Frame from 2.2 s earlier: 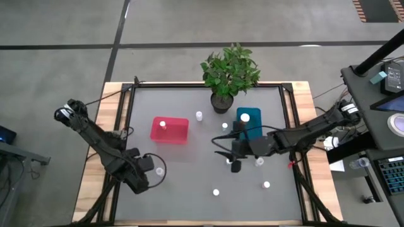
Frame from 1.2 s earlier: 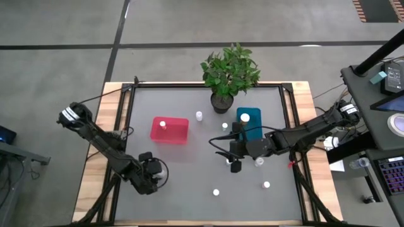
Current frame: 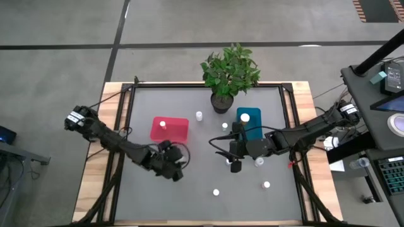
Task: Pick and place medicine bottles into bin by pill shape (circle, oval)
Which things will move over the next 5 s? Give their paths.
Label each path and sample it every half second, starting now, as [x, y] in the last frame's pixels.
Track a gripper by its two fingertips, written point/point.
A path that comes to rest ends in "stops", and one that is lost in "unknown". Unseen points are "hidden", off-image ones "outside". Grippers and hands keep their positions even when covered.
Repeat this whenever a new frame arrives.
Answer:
clear bottle with white cap: [181, 163] [194, 156] hidden hidden hidden hidden [197, 161] [197, 161] hidden hidden hidden
robot's left gripper: [183, 156]/[185, 161] [194, 153]/[196, 158] [197, 160]/[199, 164] [197, 157]/[200, 165] [196, 158]/[199, 167] [195, 155]/[197, 165] [190, 140]/[191, 150] [181, 124]/[184, 135] stops
robot's right gripper: [216, 150]/[216, 140] [217, 151]/[217, 140] [217, 151]/[217, 140] [217, 151]/[217, 140] [218, 152]/[219, 142] [217, 152]/[219, 142] [200, 162]/[201, 152] [193, 166]/[194, 155] [194, 166]/[196, 156] [194, 163]/[196, 156] [195, 161]/[196, 155]

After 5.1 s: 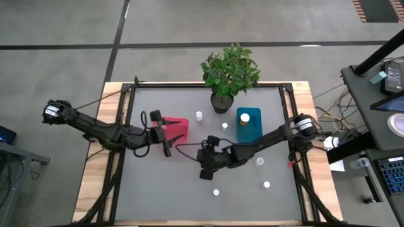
robot's left gripper: [181, 122]/[184, 133] [181, 122]/[184, 133] [181, 122]/[184, 133] [181, 122]/[184, 133] [181, 122]/[184, 132] [181, 122]/[184, 133] [181, 122]/[184, 133] [187, 127]/[190, 137] [194, 130]/[198, 140] [211, 131]/[215, 141] [222, 125]/[225, 134]
robot's right gripper: [197, 158]/[198, 153] [223, 136]/[226, 132] [245, 126]/[248, 123] [244, 129]/[248, 126] [243, 130]/[247, 127] [243, 130]/[248, 125] [243, 126]/[249, 121] [247, 130]/[251, 122] [244, 141]/[246, 132] [253, 138]/[253, 129] [253, 138]/[254, 128]

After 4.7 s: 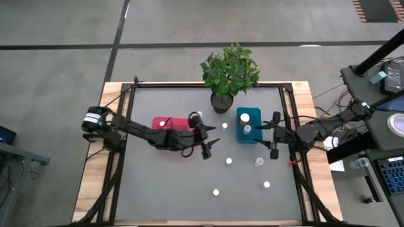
small white-capped vial: [225, 127] [225, 127] [225, 127] [225, 127] [225, 127] [225, 127] [225, 127] [223, 127] [220, 127] [217, 127] hidden
robot's left gripper: [216, 128]/[219, 137] [224, 123]/[228, 131] [225, 122]/[229, 130] [224, 120]/[228, 128] [224, 119]/[228, 127] [223, 120]/[227, 128] [224, 120]/[227, 128] [224, 122]/[227, 127] [226, 125]/[227, 128] [216, 123]/[218, 127] [181, 118]/[184, 120]

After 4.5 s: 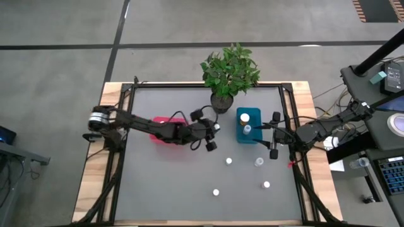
small white-capped vial: [217, 127] hidden hidden hidden hidden hidden hidden hidden [178, 125] stops
robot's left gripper: [216, 123]/[218, 127] [181, 118]/[184, 120] [175, 120]/[179, 122] [177, 120]/[181, 122] [177, 120]/[181, 123] [176, 118]/[182, 122] [176, 113]/[181, 118] [188, 123]/[190, 131] [190, 121]/[191, 129] [187, 120]/[189, 128] [187, 119]/[188, 128]
robot's right gripper: [253, 138]/[254, 129] [253, 138]/[254, 129] [253, 138]/[254, 129] [253, 138]/[254, 129] [253, 138]/[254, 129] [253, 138]/[254, 129] [253, 138]/[254, 129] [249, 140]/[249, 132] [237, 145]/[239, 138] [235, 157]/[241, 152] [229, 163]/[235, 157]

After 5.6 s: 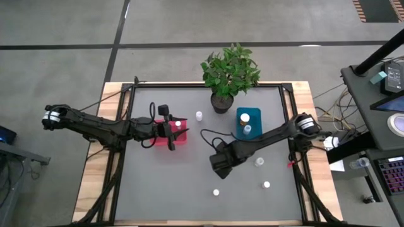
robot's left gripper: [187, 119]/[188, 128] [187, 120]/[188, 128] [187, 120]/[188, 128] [187, 123]/[189, 131] [182, 127]/[184, 136] [172, 117]/[174, 125] [167, 116]/[170, 124] [163, 112]/[166, 119] stops
robot's right gripper: [227, 165]/[232, 159] [225, 165]/[229, 161] [226, 164]/[229, 161] [221, 153]/[223, 150] [199, 142]/[201, 138] [187, 136]/[189, 132] [180, 133]/[181, 129] [178, 129]/[179, 125] [178, 133]/[180, 130] stops

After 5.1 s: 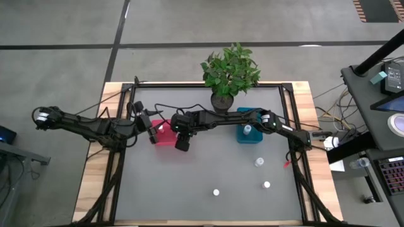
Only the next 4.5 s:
robot's left gripper: [163, 112]/[166, 119] [163, 112]/[167, 119] [163, 112]/[167, 119] [163, 111]/[167, 119] [167, 112]/[170, 119] [175, 113]/[179, 121] [184, 117]/[188, 124] [190, 118]/[194, 125] [201, 114]/[204, 120] [201, 110]/[203, 116]
robot's right gripper: [179, 136]/[180, 132] [179, 136]/[181, 131] [178, 135]/[180, 129] [185, 142]/[186, 135] [211, 149]/[212, 142] [222, 155]/[223, 148] [225, 148]/[225, 142] [236, 137]/[236, 131] [246, 132]/[247, 127] [248, 132]/[248, 127]

